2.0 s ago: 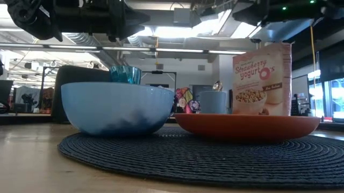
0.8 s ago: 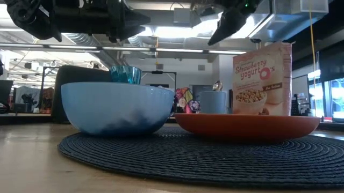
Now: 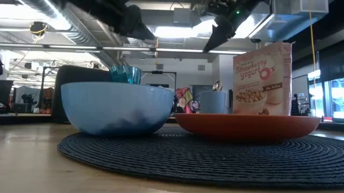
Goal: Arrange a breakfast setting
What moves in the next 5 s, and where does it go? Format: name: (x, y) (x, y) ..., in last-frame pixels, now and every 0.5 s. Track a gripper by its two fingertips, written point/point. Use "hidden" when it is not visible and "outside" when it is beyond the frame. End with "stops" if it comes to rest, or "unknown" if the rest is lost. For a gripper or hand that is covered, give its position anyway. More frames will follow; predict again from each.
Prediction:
robot's left gripper: (146, 37)/(155, 38) (122, 41)/(128, 44) (101, 59)/(108, 60) (92, 64)/(99, 65) (92, 70)/(98, 71) (95, 70)/(99, 71) (91, 74)/(96, 75) (93, 75)/(98, 76) (95, 72)/(98, 73) (101, 39)/(104, 38) (95, 64)/(98, 65)
robot's right gripper: (205, 51)/(207, 51) (210, 55)/(211, 57) (220, 65)/(220, 67) (219, 68)/(219, 69) (219, 66)/(219, 68) (219, 66)/(219, 68) (219, 66)/(219, 68) (219, 66)/(219, 68) (219, 67)/(219, 69) (219, 67)/(219, 69) (218, 64)/(218, 67)

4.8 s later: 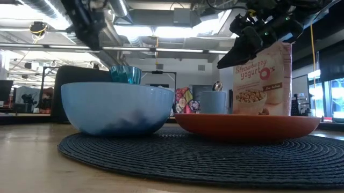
bagel half: hidden hidden hidden hidden hidden (127, 29) (165, 32) (188, 36) (195, 42) (210, 55) (215, 83)
robot's left gripper: (96, 51)/(99, 52) (96, 70)/(100, 72) (84, 74)/(89, 76) (86, 71)/(88, 71) (94, 37)/(96, 36) (128, 16)/(129, 13) (167, 25)/(168, 22) (181, 34)/(182, 31) (179, 35)/(181, 30) (173, 10)/outside (169, 17)/(173, 8)
robot's right gripper: (218, 64)/(218, 67) (218, 64)/(218, 67) (219, 65)/(218, 68) (219, 65)/(219, 68) (219, 65)/(218, 67) (205, 40)/(202, 49) (199, 26)/(194, 39) (193, 34)/(192, 42) (194, 40)/(194, 41) (222, 49)/(220, 52) (230, 86)/(228, 89)

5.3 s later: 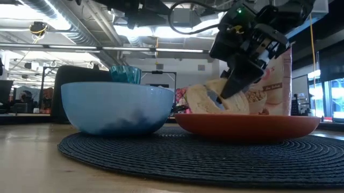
robot's left gripper: (168, 21)/(172, 13) (166, 26)/(171, 20) (158, 38)/(164, 35) (155, 36)/(160, 33) (128, 33)/(133, 29) (75, 15)/outside outside outside outside outside outside
robot's right gripper: (222, 97)/(220, 100) (214, 102)/(210, 107) (208, 58)/(207, 64) (212, 45)/(214, 46) (214, 52)/(218, 55) (209, 45)/(212, 47) (208, 44)/(212, 48) (208, 47)/(212, 50) (207, 45)/(210, 48) stops

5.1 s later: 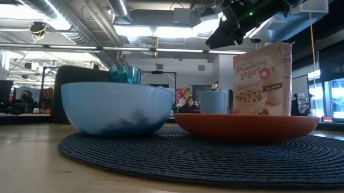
red apple: hidden hidden hidden hidden (89, 20) (158, 23) (183, 29) (192, 29) (193, 34) (196, 40) (206, 33)
robot's left gripper: outside outside outside outside (116, 17)/(99, 37) (169, 16)/(157, 38) (196, 23)/(182, 46) (201, 17)/(188, 41) (192, 16)/(185, 42) (165, 43)/(170, 52) (196, 16)/(203, 5)
robot's right gripper: (206, 44)/(210, 48) (207, 45)/(211, 48) (205, 41)/(208, 45) (205, 15)/(200, 29) (196, 6)/(186, 30) (186, 14)/(182, 37) (182, 18)/(180, 39) (181, 21)/(181, 39) (180, 22)/(181, 35) (184, 41)/(187, 46) (195, 34)/(199, 32)

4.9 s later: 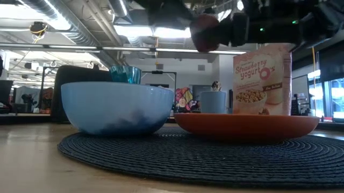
red apple: (205, 33) (208, 33) (209, 32) (209, 32) (209, 37) (212, 52) (250, 69) (267, 93) (274, 93) (273, 102) (274, 103)
robot's left gripper: (187, 28)/(195, 20) (206, 16)/(210, 10) (210, 15)/(211, 14) (210, 15)/(210, 15) (210, 18)/(210, 18) (215, 30)/(215, 30) (246, 43)/(246, 43) (265, 73)/(265, 73) (271, 67)/(271, 67) (267, 77)/(268, 76) (262, 60)/(268, 57)
robot's right gripper: (194, 34)/(196, 34) (196, 33)/(200, 30) (196, 31)/(200, 29) (196, 30)/(200, 28) (197, 44)/(199, 43) (229, 65)/(223, 68) (239, 47)/(240, 53) (239, 42)/(240, 50) stops

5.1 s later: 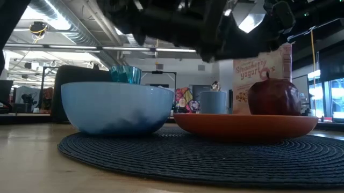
metal spoon: (214, 100) (214, 100) (214, 100) (214, 100) (214, 100) (214, 100) (214, 99) (212, 99) (212, 91) (206, 66) (192, 45)
robot's left gripper: (259, 53)/(265, 49) (217, 40)/(222, 35) (164, 12)/(167, 6) (152, 11)/(155, 6) (151, 14)/(154, 9) (151, 14)/(154, 9) (151, 14)/(154, 9) (151, 14)/(154, 9) (151, 15)/(154, 11) (165, 25)/(168, 23) (175, 27)/(179, 28)
robot's right gripper: (239, 43)/(240, 50) (232, 44)/(238, 52) (218, 49)/(226, 52) (211, 65)/(217, 67) (214, 83)/(218, 82) (214, 83)/(217, 82) (213, 90)/(216, 89) (212, 90)/(212, 90) (213, 84)/(213, 84) (208, 53)/(208, 53) (196, 23)/(197, 23)

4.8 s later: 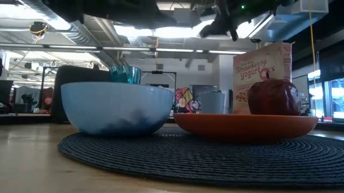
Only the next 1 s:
metal spoon: (197, 47) (184, 42) (172, 38)
robot's left gripper: (173, 22)/(177, 22) (173, 31)/(180, 35) (177, 23)/(183, 26)
robot's right gripper: (203, 34)/(204, 34) (195, 18)/(195, 18) (189, 19)/(189, 19)

